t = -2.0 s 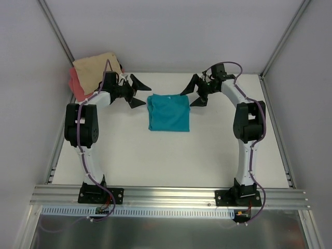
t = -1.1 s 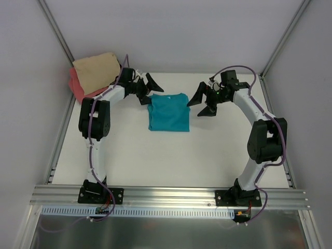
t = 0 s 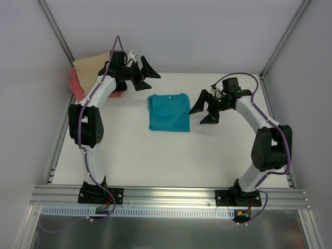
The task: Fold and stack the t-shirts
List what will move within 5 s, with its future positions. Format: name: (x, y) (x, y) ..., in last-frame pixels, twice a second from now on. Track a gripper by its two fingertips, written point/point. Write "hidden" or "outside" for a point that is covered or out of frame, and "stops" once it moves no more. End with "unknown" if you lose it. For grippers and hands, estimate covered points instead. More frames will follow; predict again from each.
teal folded t-shirt: (169, 113) (169, 113) (169, 113) (169, 112) (169, 112) (169, 111) (184, 115) (189, 116) stops
robot's left gripper: (152, 87)/(161, 77) (172, 99)/(180, 89) (165, 110)/(175, 101) (162, 95)/(173, 88) (143, 83)/(155, 79) (144, 97)/(156, 91) (144, 96)/(155, 91) (145, 114)/(156, 107) (148, 116)/(158, 109) (149, 115)/(158, 108) (150, 112)/(159, 106)
robot's right gripper: (189, 113)/(200, 122) (190, 114)/(201, 123) (192, 117)/(203, 126) (192, 116)/(203, 124) (171, 106)/(180, 115) (164, 111)/(174, 119) (181, 118)/(194, 124) (180, 118)/(195, 122) (180, 135)/(195, 136) (177, 131)/(193, 126) (176, 134)/(192, 128)

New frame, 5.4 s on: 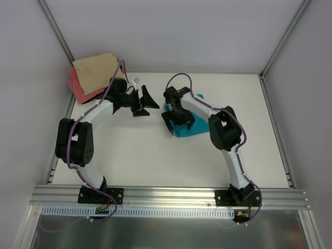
teal folded t-shirt: (189, 116) (189, 117) (189, 117) (190, 118) (190, 118) (190, 118) (190, 118) (190, 119) (177, 116) (151, 107) (140, 101)
robot's left gripper: (150, 113)/(159, 106) (150, 114)/(160, 107) (154, 130)/(163, 121) (169, 125)/(176, 116) (168, 121)/(176, 112) (172, 118)/(180, 109) (174, 117)/(177, 114) (175, 116)/(175, 115) (166, 111)/(167, 111) (140, 100)/(141, 100) (131, 96)/(132, 96)
robot's right gripper: (173, 134)/(188, 129) (180, 132)/(181, 132) (181, 132)/(182, 132) (183, 128)/(183, 127) (183, 128)/(183, 128) (183, 128)/(184, 128) (183, 128)/(184, 128) (180, 129)/(186, 127) (181, 119)/(198, 116) (193, 112)/(211, 110) (197, 116)/(214, 115)

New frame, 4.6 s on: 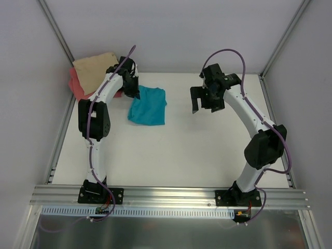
teal folded t-shirt: (148, 106) (139, 100) (129, 89) (119, 74) (111, 65) (101, 63) (99, 65) (97, 66) stops
robot's left gripper: (139, 98)/(139, 98) (130, 95)/(131, 95) (125, 80)/(126, 80) (111, 68)/(112, 68) (97, 54)/(98, 55) (84, 57)/(85, 57) (81, 62)/(82, 62) (71, 59)/(88, 56) (78, 54)/(95, 48) (117, 83)/(136, 84) (106, 93)/(126, 93)
robot's right gripper: (194, 112)/(212, 111) (197, 116)/(215, 115) (199, 118)/(217, 117) (201, 121)/(219, 121) (202, 121)/(220, 120) (199, 117)/(217, 115) (195, 116)/(213, 115) (192, 114)/(210, 112) (188, 119)/(206, 117) (192, 110)/(210, 108) (197, 114)/(216, 113)

